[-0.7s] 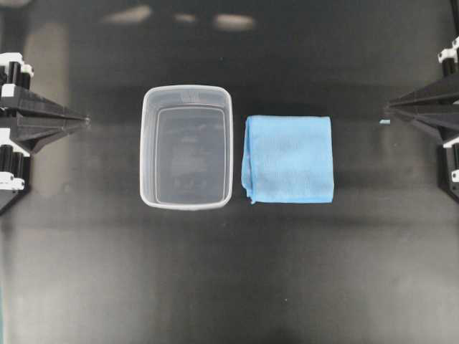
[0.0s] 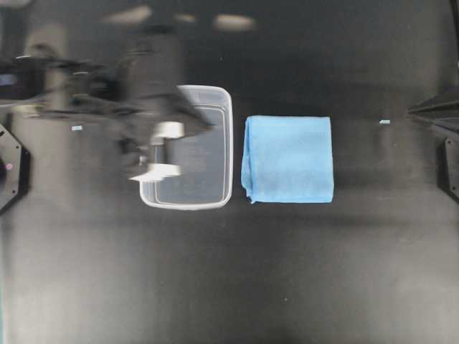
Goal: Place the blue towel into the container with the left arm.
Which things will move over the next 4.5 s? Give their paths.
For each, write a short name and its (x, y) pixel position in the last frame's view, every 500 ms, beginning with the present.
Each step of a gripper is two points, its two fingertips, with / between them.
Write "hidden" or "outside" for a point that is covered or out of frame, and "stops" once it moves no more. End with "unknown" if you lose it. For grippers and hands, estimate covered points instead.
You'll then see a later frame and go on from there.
blue towel: (288, 159) (288, 160) (288, 160) (288, 161) (256, 156) (222, 151) (189, 146) (188, 149) (188, 152) (188, 154)
left gripper: (213, 125)/(213, 129) (237, 132)/(237, 139) (260, 140)/(260, 150) (284, 147)/(284, 160) (248, 141)/(248, 152) (212, 135)/(212, 144) (176, 129)/(176, 136) (161, 113)/(161, 136) (148, 97)/(147, 137) (139, 86)/(138, 137)
right gripper: (407, 110)/(406, 115) (409, 103)/(409, 122) (410, 96)/(413, 128) (412, 89)/(416, 134) (414, 87)/(418, 133) (416, 86)/(419, 131) (418, 85)/(421, 130) (418, 84)/(421, 128) stops

